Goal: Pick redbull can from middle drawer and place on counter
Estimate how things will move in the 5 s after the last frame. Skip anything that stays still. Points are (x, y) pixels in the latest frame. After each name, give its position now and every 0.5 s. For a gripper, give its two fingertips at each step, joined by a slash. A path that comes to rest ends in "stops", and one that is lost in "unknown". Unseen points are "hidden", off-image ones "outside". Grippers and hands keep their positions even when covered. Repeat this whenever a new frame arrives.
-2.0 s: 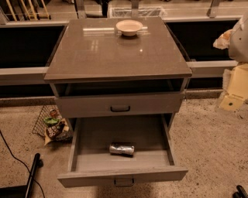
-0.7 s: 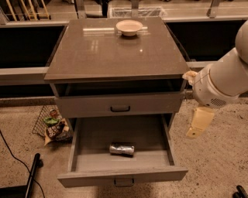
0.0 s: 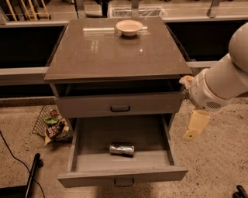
silver redbull can: (122, 149) (122, 149) (122, 149) (122, 149) (122, 149) (122, 149) (122, 149) (122, 149) (122, 149) (122, 150) (120, 154)
robot gripper: (185, 139)/(180, 81) (174, 149)/(172, 97) (161, 157)/(165, 109) (150, 160)/(156, 116) (148, 160)/(154, 118) (142, 162)/(149, 123) (136, 160)/(144, 125) (132, 151)/(139, 122) (127, 141)/(135, 119) (128, 144)/(137, 119) (126, 151)/(137, 123)

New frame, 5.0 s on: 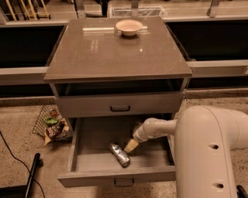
silver redbull can: (120, 154) (119, 155) (122, 153) (120, 154) (120, 155) (119, 155) (119, 155) (120, 151) (121, 146) (122, 145) (125, 142)
robot gripper: (126, 151)/(137, 123) (128, 149)/(139, 121) (129, 149)/(141, 120) (126, 149)/(139, 122) (121, 152)/(137, 127) (117, 154)/(133, 130) (114, 156)/(128, 133) (114, 154)/(124, 138) (117, 151)/(124, 141) (118, 149)/(124, 139) (120, 148)/(124, 135)

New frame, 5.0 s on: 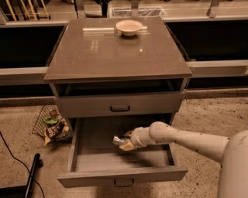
silver redbull can: (125, 142) (124, 142) (124, 142) (124, 141) (124, 139) (125, 137) (126, 128) (129, 119) (132, 111) (133, 97) (135, 83)
robot gripper: (120, 148)/(124, 135) (121, 148)/(123, 135) (121, 149)/(122, 135) (122, 148)/(121, 134) (123, 147)/(121, 132) (124, 146)/(121, 131) (127, 137)/(123, 121) (130, 128)/(126, 112) (133, 119)/(128, 102) (134, 105)/(130, 89) (135, 92)/(131, 75)

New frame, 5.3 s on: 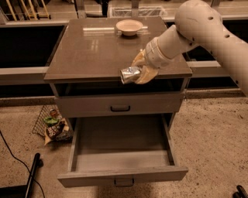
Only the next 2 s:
silver redbull can: (136, 74) (134, 65) (136, 54) (136, 51) (136, 48)
robot gripper: (136, 82)/(132, 66) (133, 73)/(130, 58) (135, 62)/(133, 46) (134, 59)/(133, 44) (134, 56)/(133, 41)

